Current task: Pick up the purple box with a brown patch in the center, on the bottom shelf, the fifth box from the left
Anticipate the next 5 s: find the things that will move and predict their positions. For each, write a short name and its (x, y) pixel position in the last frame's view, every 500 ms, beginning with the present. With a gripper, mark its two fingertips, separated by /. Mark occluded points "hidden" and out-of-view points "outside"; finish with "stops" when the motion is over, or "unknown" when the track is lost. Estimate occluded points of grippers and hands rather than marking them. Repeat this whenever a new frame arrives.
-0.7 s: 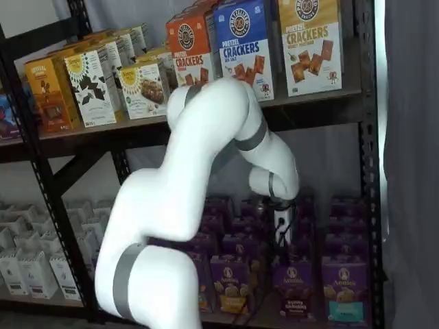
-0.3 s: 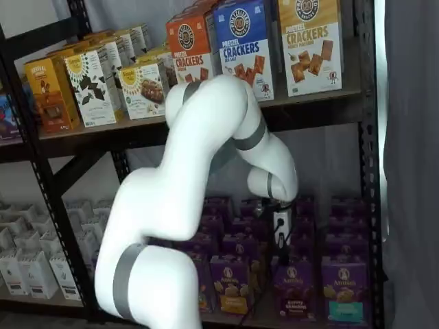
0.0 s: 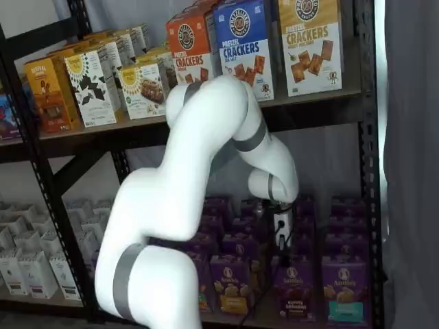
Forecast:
purple Annie's box with brown patch: (294, 289) (294, 289) (294, 289) (294, 289) (294, 289) (294, 288) (293, 288) (292, 287) (290, 286) (280, 285) (267, 289)
gripper: (284, 263)/(287, 242) (287, 268)/(289, 247) (289, 272)/(291, 251) (292, 276)/(294, 255) (292, 275)/(294, 260) (292, 274)/(293, 262) (292, 273)/(293, 264) (290, 271)/(291, 264) (288, 270)/(289, 263) (279, 269)/(280, 262) (266, 274)/(267, 266)

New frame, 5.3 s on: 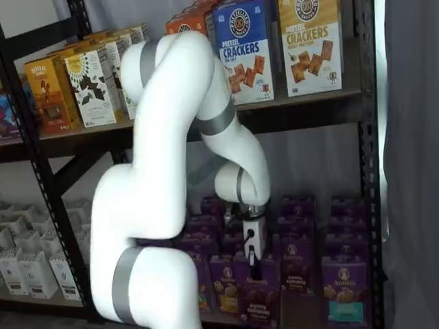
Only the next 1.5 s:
purple Annie's box with brown patch: (258, 291) (245, 291) (232, 282) (222, 271)
gripper: (257, 275)/(258, 268) (244, 274)/(246, 267) (231, 265)/(233, 257) (218, 251)/(221, 243)

